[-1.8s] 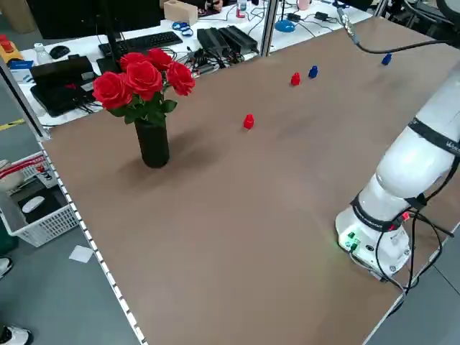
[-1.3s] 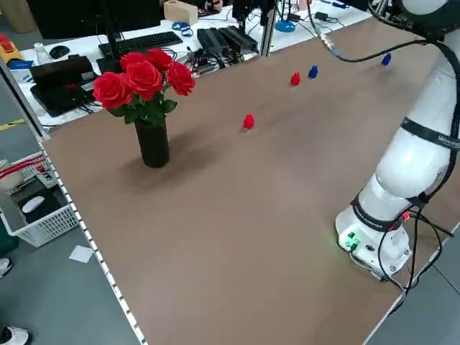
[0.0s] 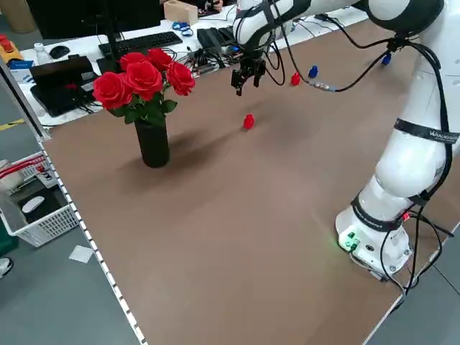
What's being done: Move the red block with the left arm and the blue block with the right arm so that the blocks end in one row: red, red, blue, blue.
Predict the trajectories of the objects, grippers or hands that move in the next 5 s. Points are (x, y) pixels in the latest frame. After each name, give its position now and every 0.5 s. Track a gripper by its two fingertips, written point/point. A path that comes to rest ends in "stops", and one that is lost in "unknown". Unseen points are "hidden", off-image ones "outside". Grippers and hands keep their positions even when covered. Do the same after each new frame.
red block: (249, 121) (249, 121) (249, 121) (249, 121) (249, 121) (249, 121) (249, 120) (250, 119) (252, 117) (256, 110) (262, 104)
blue block: (387, 59) (387, 59) (387, 59) (387, 59) (386, 59) (385, 59) (384, 59) (382, 59) (378, 61) (372, 61) (367, 62)
left gripper: (239, 96)/(257, 86) (240, 98)/(257, 89) (241, 107)/(257, 99) (243, 116)/(256, 108) (244, 119)/(256, 112) (245, 118)/(255, 112) (246, 116)/(254, 113) (248, 115)/(254, 112) (250, 113)/(256, 110) (254, 106)/(260, 103) (260, 100)/(266, 97)
right gripper: (388, 50)/(401, 47) (387, 52)/(399, 49) (385, 54)/(396, 52) (385, 55)/(393, 53) (385, 55)/(391, 54) (384, 55)/(390, 54) (383, 55)/(389, 54) (381, 56)/(386, 55) (376, 57)/(382, 56) (371, 58)/(377, 57) (366, 58)/(372, 57)

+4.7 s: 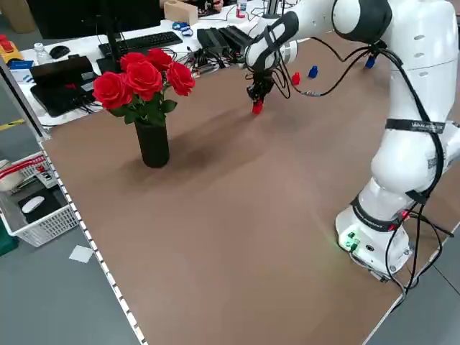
red block: (257, 107) (265, 101) (272, 95) (274, 92) (275, 90) (275, 88) (280, 86) (280, 86) (280, 86) (277, 83) (277, 83)
blue block: (370, 62) (365, 62) (359, 62) (355, 63) (351, 64) (347, 65) (342, 65) (339, 65) (336, 66) (333, 67) (330, 67)
left gripper: (256, 103)/(262, 101) (263, 98)/(268, 95) (270, 92)/(275, 90) (272, 89)/(277, 87) (273, 87)/(278, 84) (274, 85)/(279, 82) (279, 84)/(284, 81) (280, 83)/(285, 80) (279, 82)/(284, 79) (276, 80)/(281, 77) (274, 72)/(285, 69)
right gripper: (369, 58)/(375, 57) (364, 59)/(369, 57) (358, 59)/(363, 58) (353, 60)/(359, 59) (350, 60)/(355, 60) (346, 61)/(351, 60) (340, 61)/(346, 60) (337, 61)/(343, 61) (335, 62)/(341, 62) (331, 62)/(337, 63) (329, 62)/(334, 63)

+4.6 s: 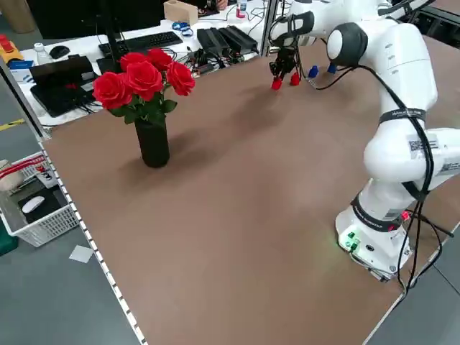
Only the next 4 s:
left gripper: (276, 80)/(281, 77) (274, 71)/(285, 67) (270, 59)/(288, 55) (264, 38)/(284, 32) (259, 22)/(280, 14) outside outside outside outside
right gripper: (331, 63)/(336, 63) (328, 62)/(334, 63) (326, 61)/(332, 63) (324, 63)/(333, 65) (319, 60)/(331, 61) (303, 37)/(314, 38) (290, 19)/(300, 19) outside outside

